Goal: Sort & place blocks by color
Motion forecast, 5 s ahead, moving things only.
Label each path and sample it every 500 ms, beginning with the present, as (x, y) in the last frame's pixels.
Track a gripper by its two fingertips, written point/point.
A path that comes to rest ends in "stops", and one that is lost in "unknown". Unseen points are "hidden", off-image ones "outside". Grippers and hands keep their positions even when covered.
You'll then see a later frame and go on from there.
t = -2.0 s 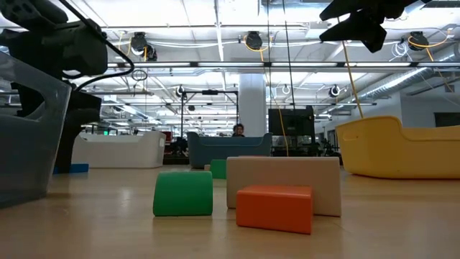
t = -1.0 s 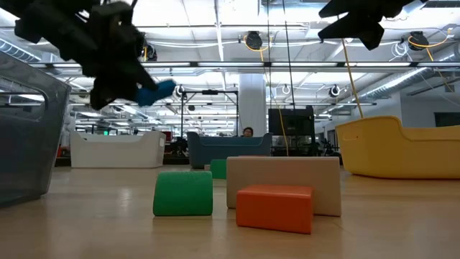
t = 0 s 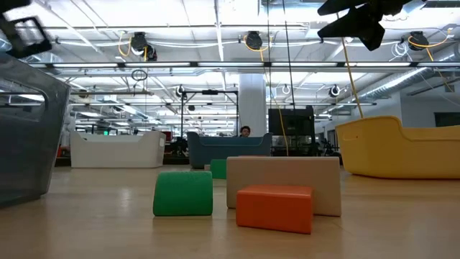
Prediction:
robot's left gripper: outside outside outside outside (165, 52)/(164, 30) (181, 43)/(181, 25) (184, 42)/(184, 24) (184, 39)/(184, 20) (184, 39)/(184, 21) (183, 38)/(183, 19) (181, 41)/(180, 22)
robot's right gripper: (320, 15)/(320, 34) (320, 15)/(320, 34) (319, 15)/(320, 34) (317, 8)/(318, 28) outside/(308, 2) outside outside outside outside outside/(257, 10) (255, 43)/(265, 66)

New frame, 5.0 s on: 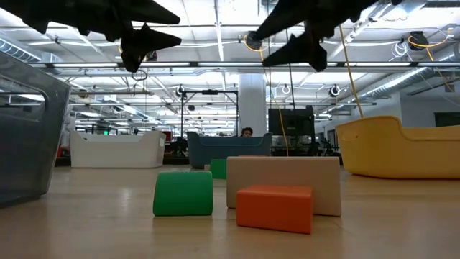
small red block: (252, 168) (252, 168) (252, 168) (252, 168) (252, 168) (252, 168) hidden hidden (257, 118) (284, 81) hidden
robot's left gripper: (181, 41)/(180, 22) (181, 42)/(179, 23) (180, 46)/(178, 28) (180, 47)/(178, 28) (179, 49)/(177, 31) (176, 56)/(174, 40) stops
robot's right gripper: (255, 43)/(265, 66) (249, 88)/(263, 106) (237, 112)/(254, 130) (246, 122)/(260, 132) (247, 123)/(260, 131) (246, 134)/(262, 142) (247, 156)/(262, 157) (252, 167)/(259, 166) (245, 99)/(251, 104) (319, 78)/(323, 81) (399, 111)/(406, 115)

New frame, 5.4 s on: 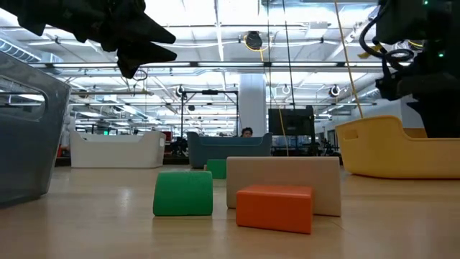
robot's right gripper: (436, 151)/(444, 150) (399, 139)/(401, 142) (317, 43)/(319, 63) outside/(300, 27) outside outside outside outside outside outside outside

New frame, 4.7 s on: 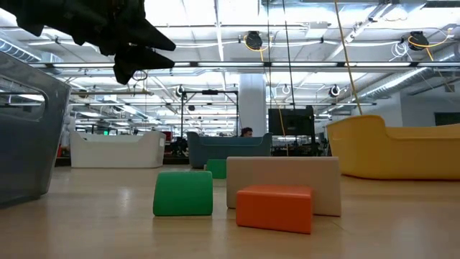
robot's left gripper: (174, 65)/(175, 49) (174, 65)/(175, 49) (174, 67)/(175, 51) (174, 68)/(175, 52) (178, 55)/(179, 38) (183, 27)/(178, 5) (195, 17)/outside outside outside outside outside
robot's right gripper: outside outside outside outside outside (357, 22)/(359, 44) outside outside outside outside outside

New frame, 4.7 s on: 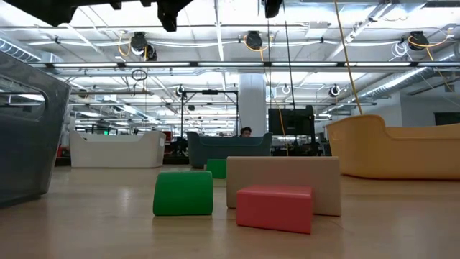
robot's left gripper: outside outside outside outside outside (195, 24)/outside outside outside outside outside (117, 22)/outside
robot's right gripper: outside outside outside outside outside outside/(284, 15) outside/(290, 24) outside/(292, 27) outside/(292, 27) (282, 32)/(283, 50) (266, 79)/(269, 86)

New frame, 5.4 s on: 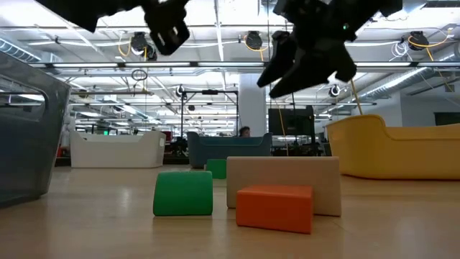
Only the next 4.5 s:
yellow bin: (395, 149) (395, 149) (395, 149) (402, 148) (406, 148) (411, 148) stops
robot's left gripper: outside (218, 2)/outside (211, 36)/outside (210, 58)/(197, 25) (207, 67)/(195, 36) (206, 74)/(195, 46) (204, 76)/(193, 49) (204, 77)/(193, 49) (205, 78)/(195, 51) (205, 79)/(195, 52)
robot's right gripper: (271, 97)/(261, 87) (251, 103)/(268, 113) (253, 129)/(273, 141) (240, 136)/(264, 154) (250, 140)/(276, 151) (242, 130)/(269, 144) (242, 159)/(270, 170) (255, 168)/(281, 173) (245, 163)/(257, 160) (262, 176)/(272, 170)

